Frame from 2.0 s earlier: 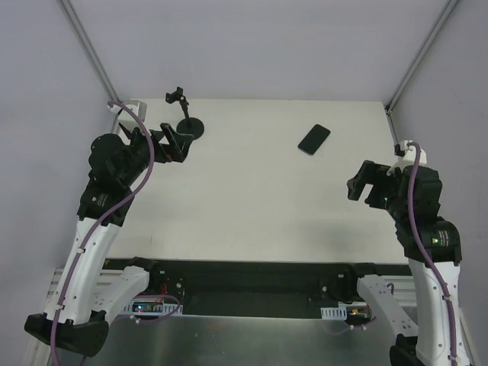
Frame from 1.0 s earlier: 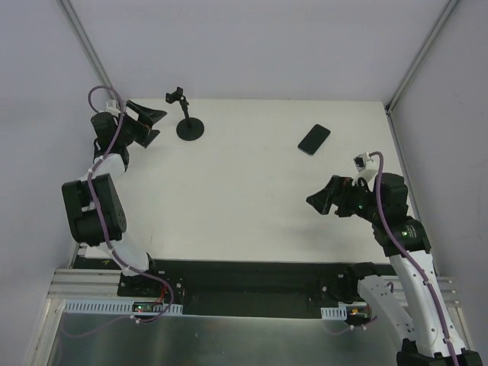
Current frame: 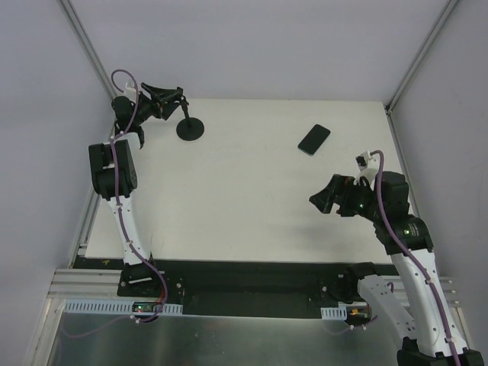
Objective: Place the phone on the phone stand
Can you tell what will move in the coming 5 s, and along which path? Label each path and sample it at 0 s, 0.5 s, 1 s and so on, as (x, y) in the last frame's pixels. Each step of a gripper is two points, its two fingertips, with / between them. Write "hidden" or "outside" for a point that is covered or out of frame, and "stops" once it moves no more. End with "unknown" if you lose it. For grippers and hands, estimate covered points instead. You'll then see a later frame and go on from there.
black phone stand: (187, 117) (188, 122) (189, 129) (214, 167) (212, 177) (212, 181) (212, 181) (212, 181) (212, 180) (213, 179) (222, 180)
robot's left gripper: (178, 101)/(177, 90) (177, 98)/(177, 90) (179, 109)/(178, 103) (210, 154)/(210, 149) (207, 166)/(208, 161) (191, 171)/(200, 163) (153, 188)/(178, 184) (135, 192)/(163, 192) (135, 194)/(163, 194) (137, 194)/(165, 194) (167, 190)/(192, 191)
robot's right gripper: (311, 198)/(333, 199) (312, 198)/(333, 200) (301, 203)/(323, 203) (278, 209)/(301, 205) (260, 210)/(282, 208) (234, 193)/(254, 196) (197, 172)/(214, 183) (188, 165)/(200, 183) (190, 159)/(197, 176) (194, 164)/(197, 170) (212, 181)/(216, 184)

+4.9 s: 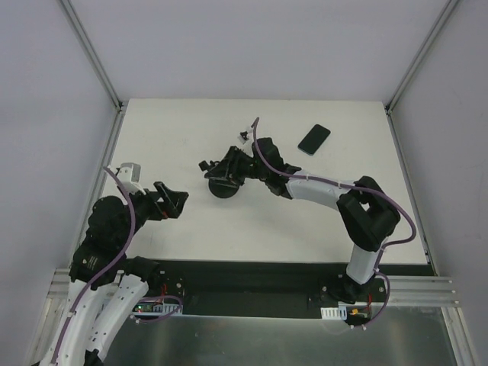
black phone stand: (220, 180) (234, 181) (232, 177) (231, 176) (231, 176) (231, 176) (231, 176) (233, 177) (237, 178) stops
robot's left gripper: (162, 191)/(188, 192) (208, 187)/(225, 189) (215, 147)/(230, 147) (202, 143)/(214, 135) (202, 150)/(213, 143) (199, 148)/(211, 141) (201, 153)/(213, 146) (212, 159)/(224, 155) (222, 168)/(232, 168) (229, 174)/(236, 174) (230, 185)/(243, 184)
robot's right gripper: (206, 176)/(211, 180) (234, 194)/(237, 195) (233, 178)/(246, 179) (227, 173)/(242, 181) (223, 156)/(232, 168) (223, 161)/(226, 167) (225, 163)/(228, 167) (236, 163)/(238, 165) (244, 162)/(249, 166) (252, 169)/(263, 172) (272, 169)/(289, 178)

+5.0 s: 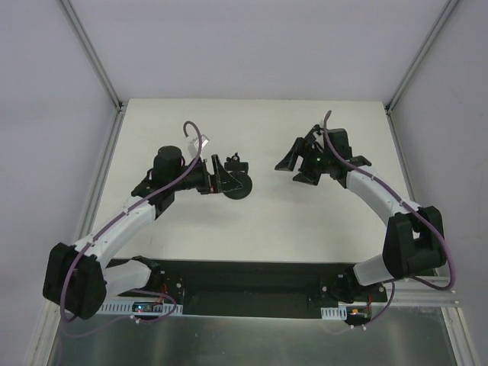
robot's left gripper: (228, 185)/(242, 184) (223, 161)/(236, 160) (228, 172)/(241, 170) (218, 174)/(232, 176) (222, 176)/(237, 179) (228, 175)/(243, 180) (231, 171)/(246, 176) (230, 171)/(244, 177) (228, 173)/(243, 179) stops
robot's right gripper: (276, 167)/(293, 177) (297, 141)/(317, 152) (301, 147)/(322, 154) (296, 146)/(317, 153) (305, 119)/(327, 124) (305, 130)/(325, 126) (306, 138)/(325, 130) (306, 146)/(326, 137) (298, 142)/(317, 131) (308, 150)/(328, 142) (314, 151)/(335, 150)

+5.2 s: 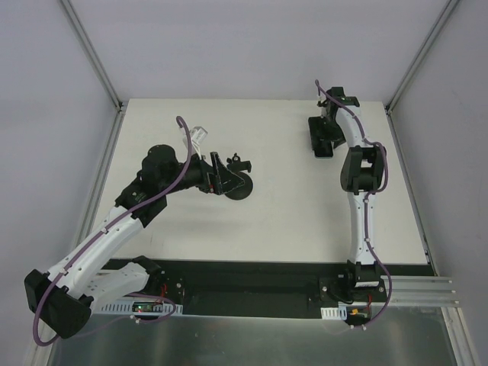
black smartphone: (323, 141) (321, 153) (323, 187) (317, 193) (315, 194) (313, 191) (302, 201) (288, 209) (274, 216) (270, 219) (263, 225)
robot's left gripper: (229, 175)/(244, 181) (231, 177)/(246, 182) (240, 195)/(252, 200) (265, 223)/(279, 226) (275, 193)/(298, 198) (302, 183)/(320, 190) (308, 192)/(309, 193) (285, 208)/(286, 209) (277, 206)/(277, 207) (269, 208)/(271, 212) (267, 215)/(267, 216)
robot's right gripper: (314, 149)/(334, 147) (312, 151)/(327, 149) (315, 193)/(331, 194) (309, 194)/(322, 200) (307, 198)/(318, 202) (305, 199)/(316, 198) (297, 208)/(311, 204) (282, 220)/(287, 209) (269, 227)/(269, 227) (264, 234)/(264, 233) (260, 237)/(260, 237)

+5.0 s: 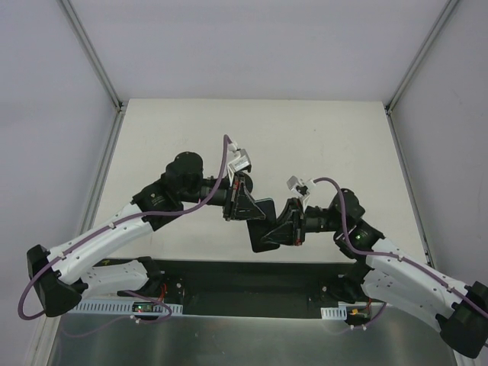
black phone stand: (237, 178) (237, 178) (237, 178) (237, 178) (236, 183) (237, 191) stops
black smartphone: (263, 225) (226, 206) (201, 203) (215, 202) (236, 193) (257, 188) (260, 179) (258, 180) (256, 180) (254, 181) (251, 179)
robot's left gripper: (266, 214)/(266, 215) (201, 181)/(202, 182) (203, 195)/(204, 196) (212, 191)/(214, 191) (241, 186)/(242, 187) (260, 176)/(260, 177) (264, 171)/(264, 173) (262, 171)/(262, 172) (260, 170)/(260, 171) (260, 168)/(260, 169) (255, 170)/(255, 171)
robot's right gripper: (260, 237)/(260, 235) (256, 186)/(276, 176) (247, 169)/(256, 165) (247, 166)/(249, 166) (247, 172)/(247, 171) (251, 178)/(251, 178) stops

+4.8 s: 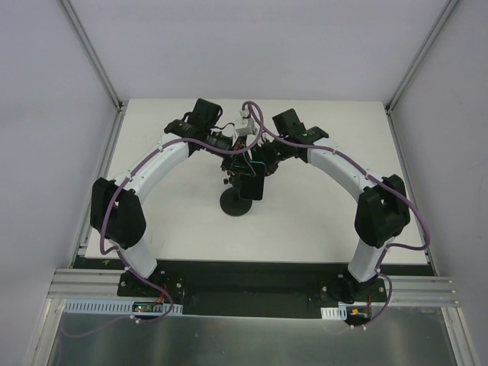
black phone stand: (237, 191) (238, 186) (241, 185) (235, 182) (229, 184) (234, 204) (239, 217) (233, 212) (220, 200) (240, 229) (250, 237)
black smartphone: (252, 181) (246, 178) (243, 180) (239, 175) (231, 173) (226, 192) (230, 205) (229, 204) (218, 192) (239, 218) (246, 230)
robot's left gripper: (257, 171)/(256, 172) (245, 169)/(246, 171) (242, 166)/(244, 167) (238, 162)/(239, 163) (220, 156)/(222, 156) (221, 178)/(222, 179) (235, 195)/(235, 197) (234, 198)/(234, 200) (223, 186)/(224, 187) (243, 211)/(243, 212) (252, 224)/(251, 225)
robot's right gripper: (249, 177)/(249, 176) (253, 174)/(253, 173) (256, 173)/(256, 173) (249, 184)/(259, 181) (288, 180)/(303, 178) (253, 208)/(267, 196) (237, 211)/(240, 198) (231, 210)/(234, 201) (248, 209)/(257, 194) (261, 223)/(270, 206) (269, 231)/(278, 213)

